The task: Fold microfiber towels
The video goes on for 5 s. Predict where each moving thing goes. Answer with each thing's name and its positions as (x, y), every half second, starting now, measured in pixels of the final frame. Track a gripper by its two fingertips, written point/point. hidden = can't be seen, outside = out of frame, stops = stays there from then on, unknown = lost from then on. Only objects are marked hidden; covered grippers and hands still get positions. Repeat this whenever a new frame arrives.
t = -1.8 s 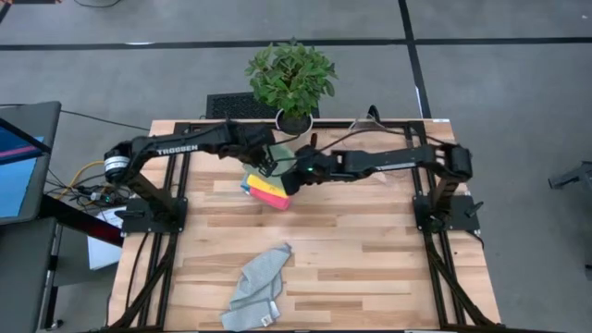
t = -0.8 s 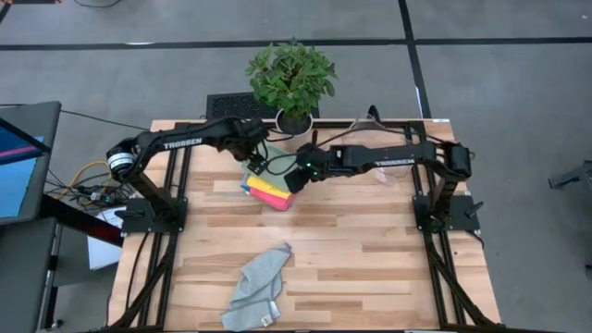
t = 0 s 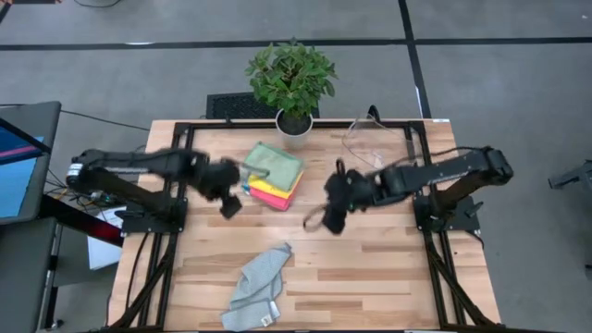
grey microfiber towel: (256, 290) (256, 290) (256, 290) (268, 284) (291, 269) (315, 256) (335, 292) (341, 292) (355, 282) (361, 277) (362, 277)
robot's left gripper: (227, 195)/(238, 207) (246, 244)/(256, 256) (249, 266)/(258, 278) (253, 265)/(261, 279) (286, 255)/(290, 267) (295, 249)/(292, 259) (301, 237)/(297, 247) (305, 244)/(308, 255) (318, 262)/(321, 272) (322, 259)/(325, 274) (330, 244)/(332, 260)
robot's right gripper: (323, 208)/(329, 198) (293, 260)/(293, 245) (283, 256)/(285, 245) (287, 257)/(287, 257) (308, 237)/(308, 236) (332, 250)/(332, 249) (345, 260)/(345, 259) (371, 252)/(371, 251) (401, 247)/(401, 246) (404, 250)/(406, 246) (400, 253)/(402, 250)

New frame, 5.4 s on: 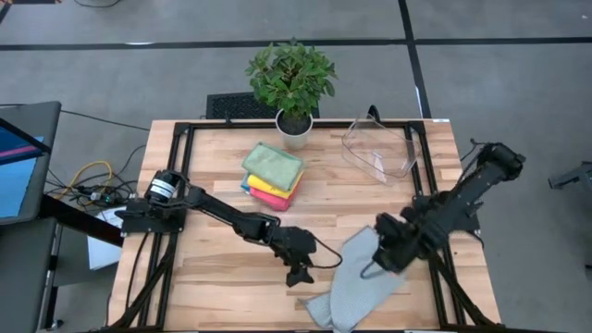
grey microfiber towel: (363, 277) (363, 277) (363, 277) (363, 277) (359, 272) (341, 244) (331, 204) (337, 196) (339, 196) (339, 202) (339, 204)
robot's left gripper: (313, 268)/(313, 283) (301, 284)/(302, 301) (304, 291)/(304, 311) (309, 287)/(310, 299) (302, 287)/(302, 287) (280, 241)/(280, 241) (243, 184)/(243, 184) (260, 190)/(260, 191) (290, 205)/(293, 217) (299, 209)/(301, 223) (303, 210)/(303, 225)
robot's right gripper: (383, 241)/(387, 235) (364, 239)/(370, 228) (367, 239)/(372, 229) (363, 239)/(366, 234) (360, 231)/(360, 231) (359, 210)/(359, 209) (370, 170)/(370, 170) (372, 166)/(372, 165) (360, 188)/(360, 188) (361, 209)/(361, 209) (363, 210)/(364, 209)

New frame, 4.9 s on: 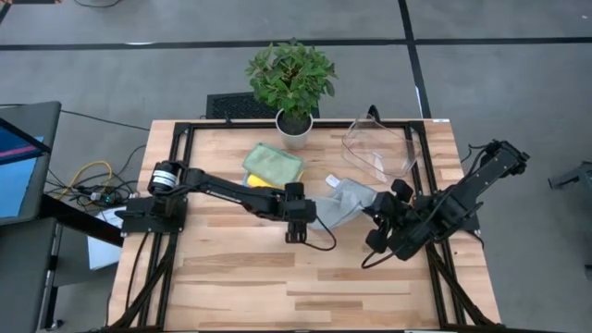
grey microfiber towel: (339, 203) (338, 205) (338, 206) (338, 207) (323, 221) (310, 211) (297, 203) (304, 233) (304, 223) (300, 202) (306, 242)
robot's left gripper: (305, 206)/(306, 221) (296, 212)/(295, 226) (296, 212)/(295, 222) (290, 221)/(290, 222) (265, 212)/(265, 212) (237, 186)/(237, 186) (235, 182)/(235, 182) (239, 219)/(239, 219) (233, 179)/(233, 179) (235, 180)/(235, 180) (232, 258)/(232, 258)
robot's right gripper: (364, 210)/(364, 209) (362, 213)/(362, 212) (360, 218)/(360, 217) (360, 223)/(360, 222) (360, 228)/(360, 228) (349, 193)/(349, 193) (356, 184)/(356, 184) (356, 218)/(356, 218) (364, 173)/(364, 173) (364, 185)/(364, 185) (368, 254)/(368, 254)

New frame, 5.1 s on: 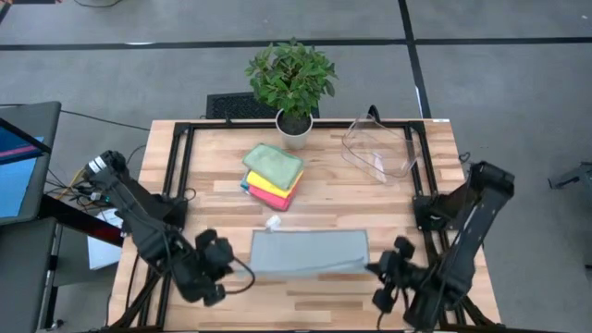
grey microfiber towel: (308, 253) (304, 267) (305, 264) stops
robot's left gripper: (233, 271)/(233, 271) (236, 268)/(236, 268) (247, 244)/(247, 244) (244, 241)/(244, 241) (250, 237)/(250, 237) (246, 241)/(246, 241) (250, 238)/(251, 239) (249, 230)/(253, 239) (276, 248)/(277, 258) stops
robot's right gripper: (367, 265)/(367, 265) (360, 280)/(361, 280) (366, 260)/(366, 259) (358, 252)/(358, 251) (364, 255)/(364, 255) (358, 252)/(358, 252) (359, 253)/(361, 252) (357, 251)/(363, 246) (366, 263)/(377, 257) (356, 298)/(366, 294) (357, 294)/(369, 291)

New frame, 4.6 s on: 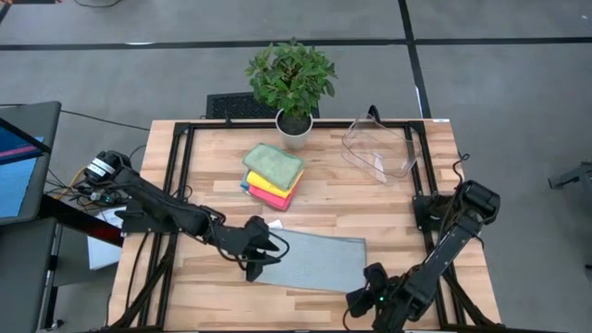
grey microfiber towel: (305, 260) (305, 260) (305, 260) (306, 260) (305, 260) (300, 259) (294, 259) (289, 259) stops
robot's left gripper: (280, 250)/(281, 260) (276, 250)/(277, 259) (275, 251)/(277, 260) (275, 250)/(277, 260) (275, 252)/(276, 261) (274, 256)/(275, 265) (273, 257)/(275, 266) (273, 258)/(275, 267) (273, 258)/(275, 267) (272, 261)/(273, 270) (253, 274)/(256, 280)
robot's right gripper: (355, 297)/(364, 293) (355, 289)/(368, 287) (358, 285)/(371, 283) (359, 287)/(370, 286) (358, 286)/(360, 286) (326, 277)/(326, 276) (310, 288)/(310, 287) (306, 276)/(307, 276) (298, 278)/(300, 276) (292, 269)/(301, 260) (306, 258)/(315, 249)

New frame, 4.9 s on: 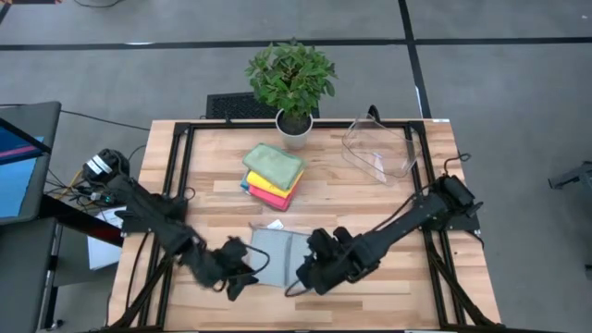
robot's left gripper: (257, 273)/(259, 280) (249, 274)/(256, 279) (252, 279)/(258, 284) (252, 282)/(258, 286) (245, 282)/(252, 285) (246, 280)/(254, 281) (252, 276)/(254, 277) (253, 277)/(254, 277) (253, 278)/(254, 278) (253, 278)/(254, 278) (258, 286)/(258, 286)
robot's right gripper: (304, 255)/(313, 246) (310, 261)/(318, 253) (312, 261)/(320, 253) (312, 262)/(320, 253) (312, 262)/(320, 253) (315, 260)/(323, 251) (314, 268)/(319, 261) (315, 283)/(315, 283) (317, 285)/(317, 285) (318, 288)/(318, 287) (315, 276)/(315, 276)

